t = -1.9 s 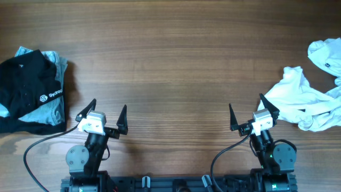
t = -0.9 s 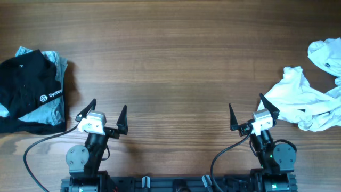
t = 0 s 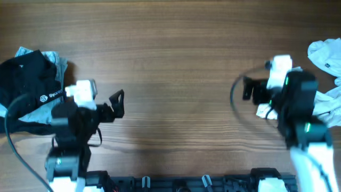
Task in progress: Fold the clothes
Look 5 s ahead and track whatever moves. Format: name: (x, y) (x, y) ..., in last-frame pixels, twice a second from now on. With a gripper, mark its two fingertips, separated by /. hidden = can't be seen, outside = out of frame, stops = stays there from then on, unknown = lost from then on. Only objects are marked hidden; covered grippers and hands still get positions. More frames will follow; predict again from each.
white T-shirt with black logo: (313, 94) (312, 94) (266, 84) (233, 68) (233, 68) (233, 68) (233, 68) (233, 68) (233, 68) (181, 69) (178, 68)
robot's left gripper: (96, 93)/(122, 92) (97, 90)/(122, 87) (101, 88)/(117, 85) (117, 74)/(136, 72) (177, 85)/(189, 82) (169, 79)/(180, 73) (169, 79)/(176, 72) (171, 82)/(186, 69) (176, 80)/(176, 80) (100, 68)/(111, 52) (160, 125)/(180, 112)
robot's right gripper: (245, 77)/(276, 75) (276, 79)/(298, 90) (218, 43)/(218, 43) (258, 52)/(281, 64) (275, 66)/(298, 81) (275, 66)/(298, 81) (275, 67)/(298, 82) (274, 67)/(298, 82) (274, 68)/(298, 82) (273, 71)/(297, 85) (272, 73)/(296, 88)

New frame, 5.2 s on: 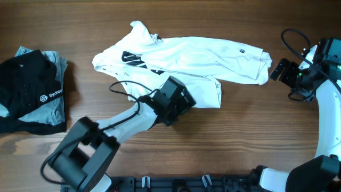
white T-shirt with black logo: (177, 68) (176, 68) (167, 76) (152, 91) (152, 91) (153, 91) (157, 88) (159, 86) stops
robot's left gripper: (176, 115)/(194, 101) (180, 98)/(181, 98) (122, 129)/(122, 129) (110, 118)/(110, 118) stops
robot's right gripper: (272, 73)/(296, 88) (272, 73)/(296, 88) (269, 78)/(292, 93) (207, 92)/(228, 91) (215, 105)/(227, 106) (226, 94)/(226, 94) (261, 78)/(279, 87) (238, 111)/(238, 111) (261, 68)/(283, 76) (251, 87)/(262, 93) (256, 93)/(256, 93)

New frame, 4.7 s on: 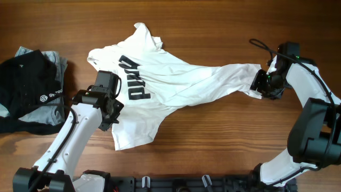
white T-shirt with black logo: (160, 85) (161, 85) (167, 83) (166, 83) (165, 82) (165, 82) (165, 82) (170, 80) (176, 78) stops
robot's left gripper: (110, 117)/(110, 117) (108, 115)/(108, 115) (107, 109)/(107, 109) (107, 108)/(107, 108) (108, 105)/(108, 105) (108, 105)/(108, 105) (108, 105)/(108, 105) (92, 64)/(92, 64) (106, 96)/(128, 84) (119, 97)/(129, 93) (119, 93)/(128, 89)
robot's right gripper: (251, 89)/(261, 94) (278, 76)/(279, 76) (282, 101)/(283, 101) (283, 97)/(284, 98) (272, 88)/(287, 98) (269, 90)/(283, 100) (270, 100)/(270, 100) (298, 64)/(298, 65) stops

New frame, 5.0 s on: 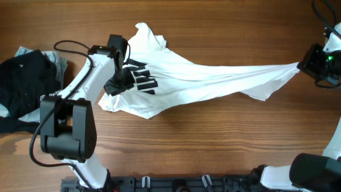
white T-shirt with black logo: (176, 78) (176, 78) (176, 78) (189, 86) (200, 93) (201, 95) (201, 95) (201, 95) (207, 75) (199, 74) (192, 46)
robot's left gripper: (119, 93)/(128, 89) (122, 94)/(125, 93) (125, 93)/(125, 93) (78, 45)/(78, 45) (75, 43)/(75, 43) (142, 110)/(152, 107) (149, 133)/(164, 131) (163, 128)/(163, 128) (122, 65)/(122, 65) (55, 42)/(55, 42) outside
robot's right gripper: (298, 66)/(299, 66) (298, 66)/(299, 66) (298, 66)/(299, 66) (309, 57)/(310, 57) (318, 47)/(318, 47) (315, 49)/(316, 50) (315, 49)/(316, 50) (315, 49)/(316, 50) (311, 47)/(311, 47) outside outside

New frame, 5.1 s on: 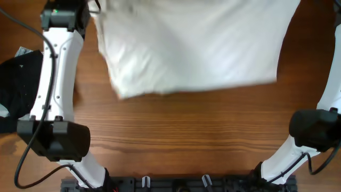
white T-shirt with black logo: (191, 38) (177, 19) (177, 31) (178, 44) (178, 56) (178, 56) (180, 66) (183, 84) (179, 87) stops
robot's left gripper: outside (102, 14)/(102, 14) (124, 101)/(124, 101) (105, 123)/(105, 123) (100, 79)/(100, 79) (99, 77)/(111, 67) (106, 102)/(111, 98) (99, 129)/(100, 129) (84, 88)/(99, 79) (111, 42)/(129, 38) (130, 41)/(130, 41)
robot's right gripper: outside (301, 1)/(301, 1) (267, 84)/(268, 84) (283, 112)/(284, 112) (277, 75)/(277, 75) (270, 54)/(283, 61) (265, 81)/(265, 81) (280, 105)/(281, 105) (287, 79)/(303, 90) (269, 72)/(286, 82) (260, 53)/(277, 60)

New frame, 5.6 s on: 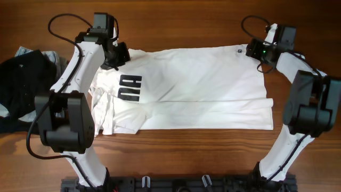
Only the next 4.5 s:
white T-shirt with black logo: (180, 90) (181, 94) (180, 110) (178, 111) (178, 111) (178, 111) (180, 111) (185, 109) (177, 109) (174, 110)
robot's left gripper: (123, 60)/(123, 60) (122, 74)/(122, 74) (105, 101)/(105, 101) (99, 115)/(114, 109) (100, 108)/(114, 103) (100, 108)/(114, 103) (100, 110)/(115, 104) (100, 108)/(115, 102) stops
robot's right gripper: (247, 47)/(261, 52) (254, 56)/(254, 56) (280, 93)/(281, 93) (268, 98)/(288, 105) (254, 110)/(270, 116) (254, 111)/(270, 117) (258, 110)/(270, 113) (276, 93)/(277, 93) (216, 102)/(218, 102) (202, 101)/(211, 101)

